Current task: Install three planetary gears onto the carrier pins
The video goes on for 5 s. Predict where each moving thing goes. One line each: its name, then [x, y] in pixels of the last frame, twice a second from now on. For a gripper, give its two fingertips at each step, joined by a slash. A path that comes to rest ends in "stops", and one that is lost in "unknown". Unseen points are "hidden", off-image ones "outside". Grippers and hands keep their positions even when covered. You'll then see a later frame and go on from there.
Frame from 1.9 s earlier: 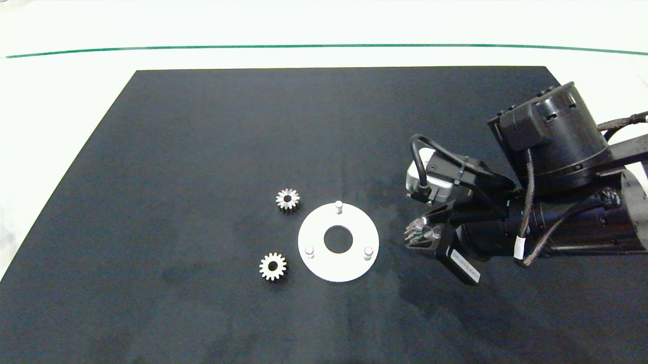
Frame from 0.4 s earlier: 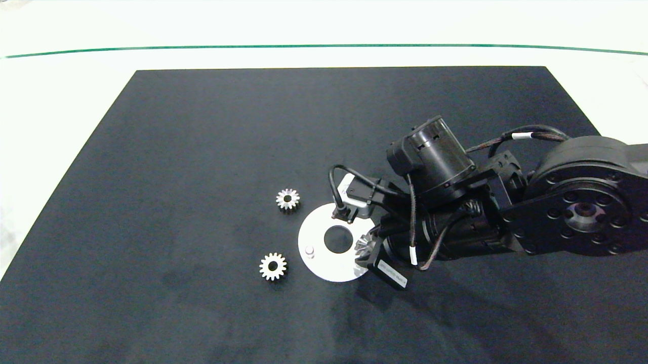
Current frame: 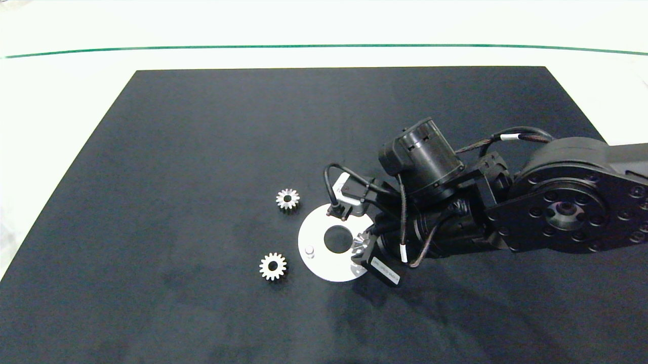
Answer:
robot's left gripper: outside outside outside outside outside outside [61, 257]/[125, 299] [135, 247]/[193, 282] [156, 255]/[209, 295] [169, 259]/[219, 305] [190, 260]/[237, 308]
robot's right gripper: [360, 246]/[366, 235] [363, 248]/[369, 236] [366, 251]/[372, 240] [355, 272]/[381, 220] [354, 272]/[380, 220] [402, 249]/[434, 195] [549, 217]/[606, 168] [613, 216]/outside [634, 226]/outside outside outside

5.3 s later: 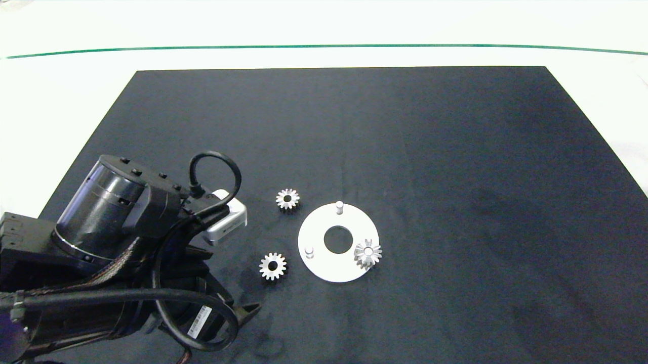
robot's left gripper: [209, 255]/[256, 303] [241, 250]/[287, 298] [253, 249]/[296, 297] [256, 243]/[298, 289] [256, 247]/[297, 292] [256, 249]/[292, 290] [262, 253]/[292, 286] [264, 257]/[288, 283] [268, 258]/[286, 278] [271, 263]/[282, 275] [276, 260]/[282, 268]

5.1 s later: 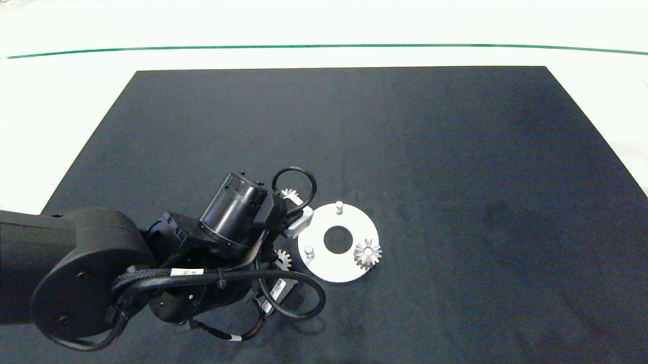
small silver gear: [278, 262] [280, 248] [287, 239] [311, 242] [317, 244] [315, 246] [313, 247] [312, 248] [316, 246] stops
robot's left gripper: [276, 258]/[283, 265] [278, 243]/[285, 251] [285, 233]/[292, 241] [309, 236]/[316, 245] [315, 240]/[321, 249] [312, 243]/[318, 251] [309, 242]/[315, 250] [308, 244]/[314, 252] [312, 240]/[318, 248] [311, 237]/[317, 246] [309, 234]/[315, 242]

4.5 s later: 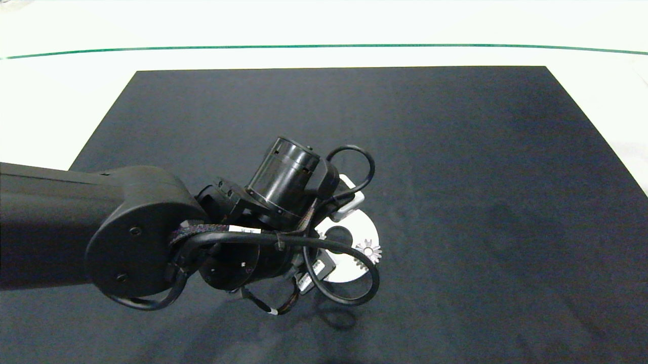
robot's left gripper: [310, 237]/[317, 245] [309, 233]/[315, 241] [308, 235]/[315, 243] [306, 235]/[313, 243] [306, 239]/[312, 247] [306, 238]/[312, 245] [307, 230]/[314, 238] [305, 225]/[313, 232] [302, 236]/[310, 243] [301, 242]/[308, 249] [305, 241]/[313, 247]

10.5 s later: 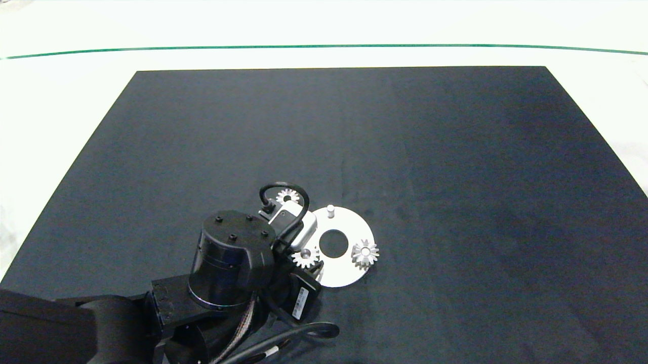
robot's left gripper: [284, 239]/[333, 274] [287, 228]/[338, 262] [266, 165]/[322, 187] [252, 177]/[300, 194] [255, 184]/[302, 202] [264, 185]/[304, 200] [269, 191]/[302, 203] [273, 193]/[299, 203] [281, 197]/[298, 204] [287, 195]/[297, 200] [293, 191]/[299, 193]

